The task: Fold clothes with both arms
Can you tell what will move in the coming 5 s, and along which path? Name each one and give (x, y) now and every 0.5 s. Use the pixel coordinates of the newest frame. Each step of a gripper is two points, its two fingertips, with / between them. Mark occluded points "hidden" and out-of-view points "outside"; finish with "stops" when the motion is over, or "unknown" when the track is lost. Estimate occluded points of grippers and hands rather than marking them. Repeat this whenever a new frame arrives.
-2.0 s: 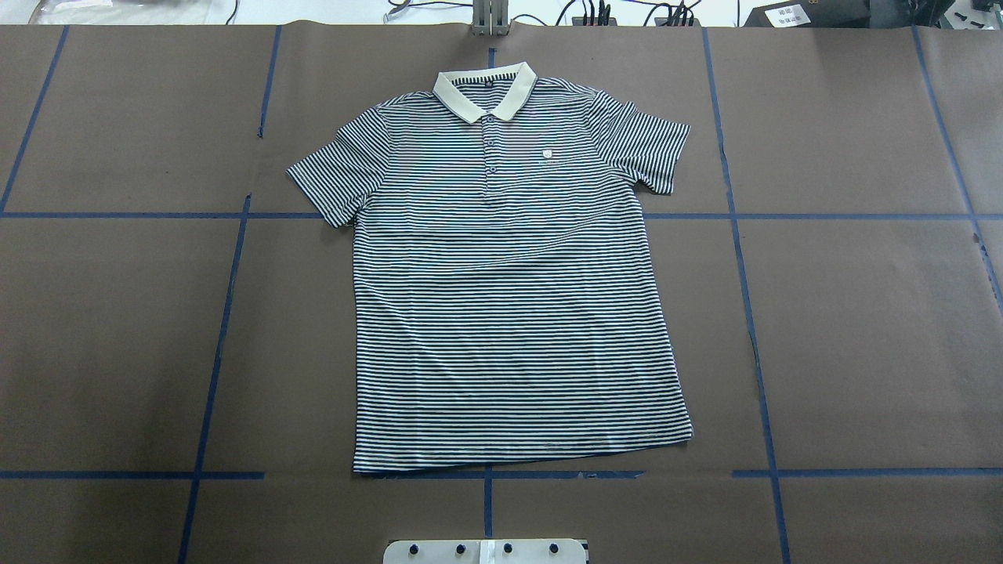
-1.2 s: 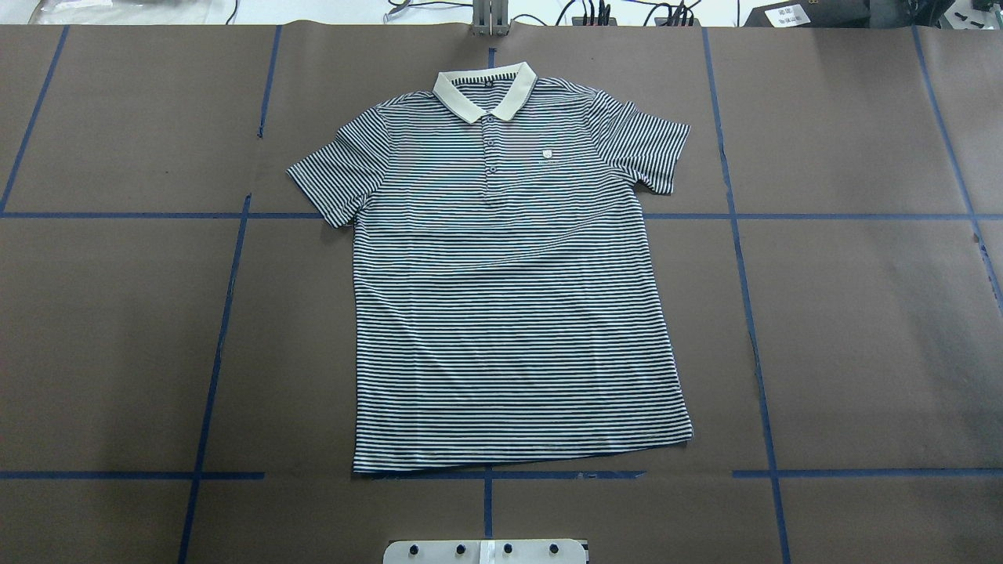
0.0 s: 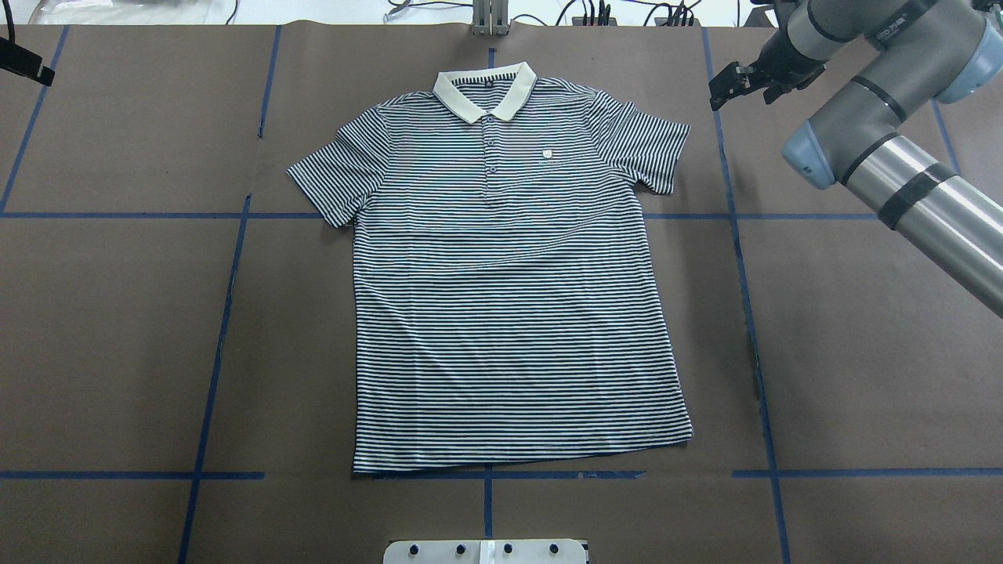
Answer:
robot's left gripper: outside/(48, 79) outside/(58, 63) outside/(58, 62) stops
robot's right gripper: (713, 107)/(762, 101) (670, 115)/(719, 107) (662, 125)/(708, 116) (667, 130)/(709, 122) (667, 135)/(705, 128) (675, 134)/(690, 131) (669, 127)/(670, 127) (637, 115)/(638, 114) (570, 126)/(571, 125) (547, 130)/(548, 129) (539, 131)/(553, 127)

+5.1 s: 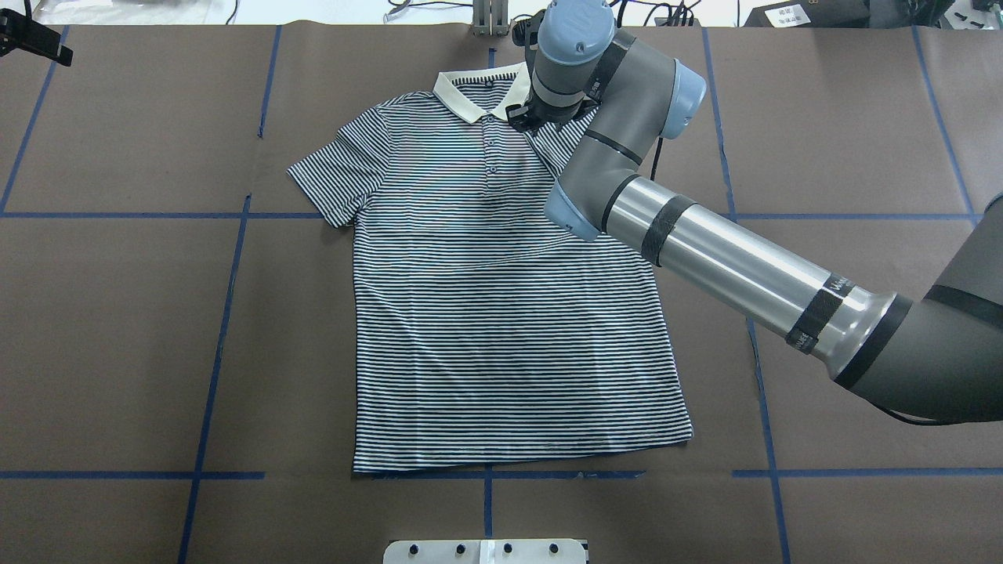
robot's left gripper: (6, 46)/(70, 59) (114, 77)/(177, 82) (235, 142)/(290, 136) (268, 172)/(320, 167) (276, 177)/(327, 174) (275, 172)/(321, 169) (286, 168)/(311, 166) (292, 167)/(310, 166) (307, 154)/(308, 154) (354, 131)/(355, 130) (435, 156)/(436, 156)
robot's right gripper: (535, 131)/(555, 126) (533, 126)/(587, 119) (632, 121)/(692, 120) (668, 125)/(729, 126) (667, 127)/(728, 128) (665, 129)/(726, 129) (665, 130)/(725, 130) stops

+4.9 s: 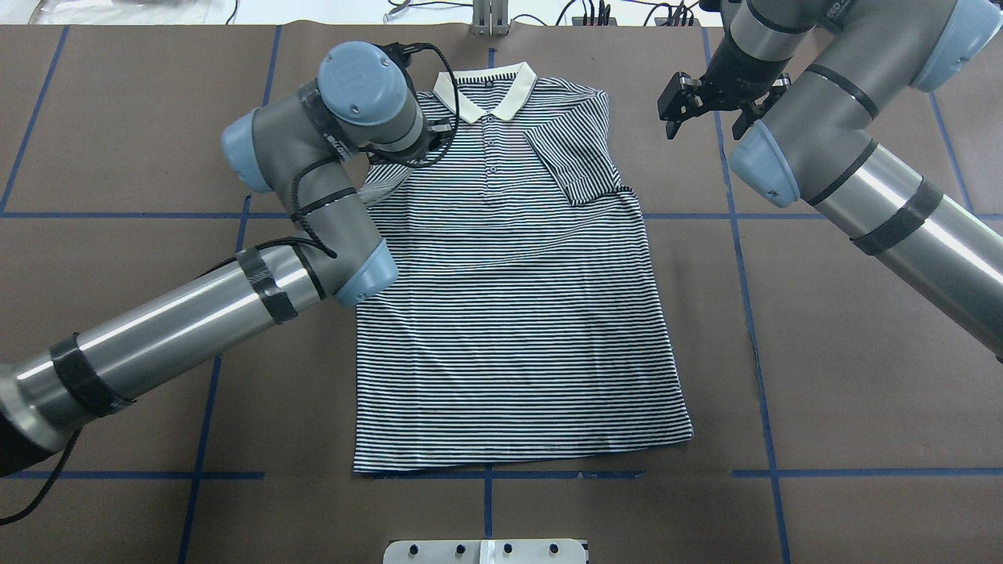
robot's left gripper: (423, 155)/(424, 155) (443, 142)/(444, 142) (431, 142)/(469, 129) (394, 191)/(449, 176) (340, 244)/(403, 233) (332, 248)/(396, 237) (332, 248)/(397, 237) (333, 247)/(398, 236) (333, 247)/(399, 236) (332, 248)/(397, 237) (342, 333)/(404, 316)
robot's right gripper: (670, 135)/(731, 135) (670, 136)/(731, 137) (673, 143)/(733, 143) (685, 195)/(741, 199) (668, 308)/(725, 316) (655, 380)/(714, 386) (651, 404)/(711, 407) (650, 420)/(705, 423) (670, 428)/(688, 429) (680, 430)/(681, 430) (670, 427)/(672, 427)

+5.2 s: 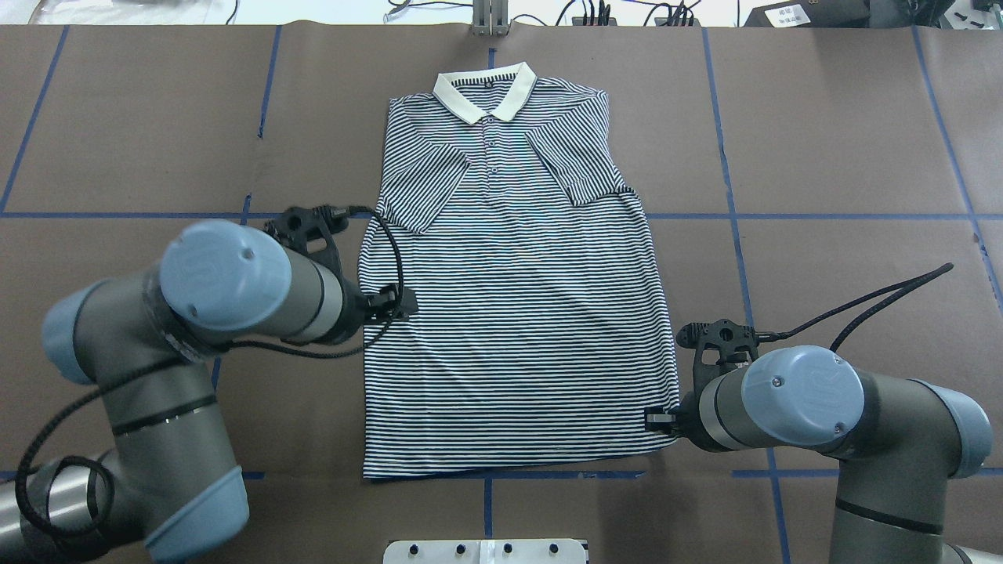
striped polo shirt: (511, 287) (510, 286) (509, 285) (509, 285) (509, 285) (509, 285) (507, 302) (503, 335) (503, 367) (504, 327) (503, 288)
robot's left gripper: (350, 397)/(411, 375) (355, 490)/(413, 461) (350, 488)/(407, 459) (348, 484)/(402, 456) (362, 477)/(392, 461) (378, 463)/(380, 463) (359, 454)/(360, 454) (346, 502)/(347, 501) (320, 557)/(322, 557) (330, 476)/(332, 476) (308, 346)/(310, 345)
robot's right gripper: (667, 425)/(669, 425) (664, 419)/(666, 419) (664, 413)/(666, 413) (664, 412)/(666, 412) (664, 412)/(666, 412) (664, 412)/(666, 412) (661, 429)/(663, 429) (651, 499)/(653, 499) (671, 520)/(673, 520) (659, 449)/(660, 449) (658, 313)/(660, 313)

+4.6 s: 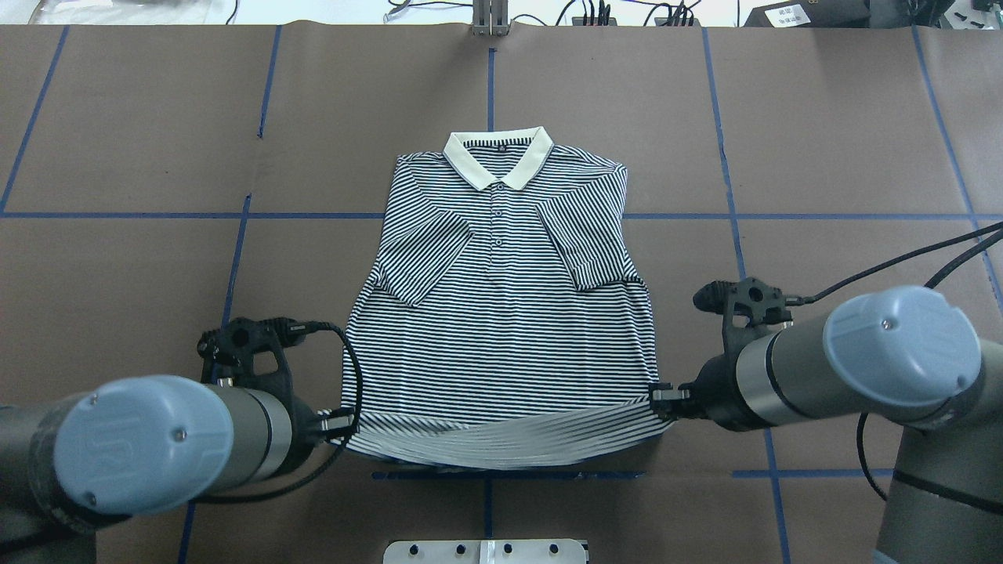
striped polo shirt: (505, 315) (502, 278) (501, 253) (500, 235) stops
robot's left gripper: (324, 435)/(326, 434) (311, 320)/(313, 320) (328, 228)/(330, 228) (336, 172)/(337, 172) (349, 161)/(350, 161) (341, 161)/(371, 153) (335, 161)/(390, 146) (338, 161)/(397, 145) stops
robot's right gripper: (661, 415)/(662, 415) (652, 280)/(653, 281) (641, 189)/(643, 190) (636, 142)/(638, 142) (620, 132)/(622, 132) (618, 132)/(621, 133) (614, 140)/(654, 149) (628, 209)/(680, 222) (617, 291)/(673, 303) (616, 307)/(672, 316) (616, 299)/(672, 306)

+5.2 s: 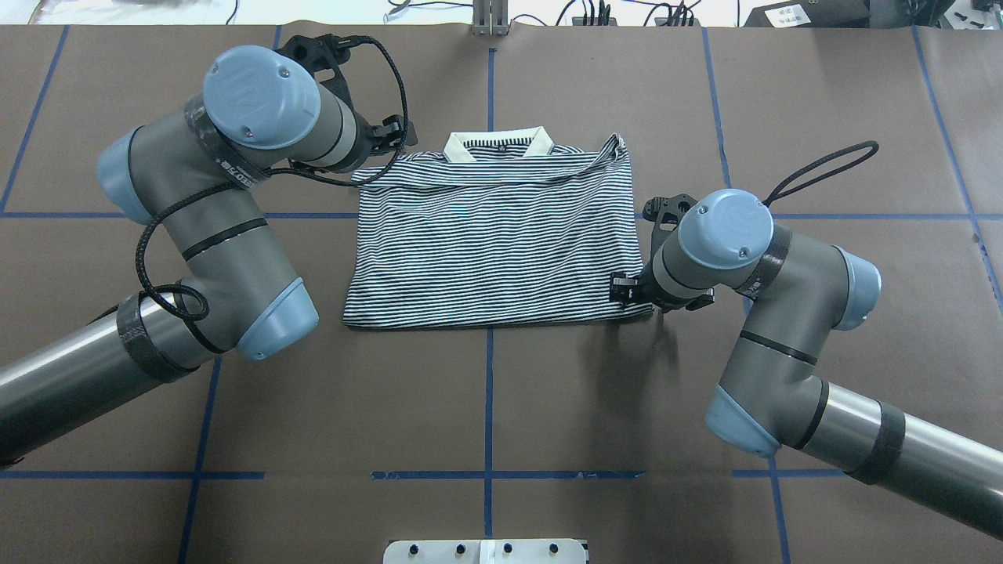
striped polo shirt: (500, 238) (500, 238) (503, 241) (570, 320) (606, 375) (608, 385) stops
robot's left gripper: (341, 164)/(400, 147) (342, 165)/(402, 148) (346, 164)/(406, 147) (354, 170)/(413, 152) (367, 188)/(427, 170) (406, 282)/(464, 260) (408, 371)/(461, 340) (409, 404)/(461, 372) (416, 406)/(457, 380) (435, 395)/(441, 392) (430, 366)/(431, 365)
robot's right gripper: (619, 301)/(667, 306) (639, 307)/(641, 307) (649, 320)/(650, 320) (712, 434)/(714, 434) (728, 528)/(744, 529) (662, 425)/(722, 441) (659, 307)/(722, 326) (662, 287)/(724, 306) stops

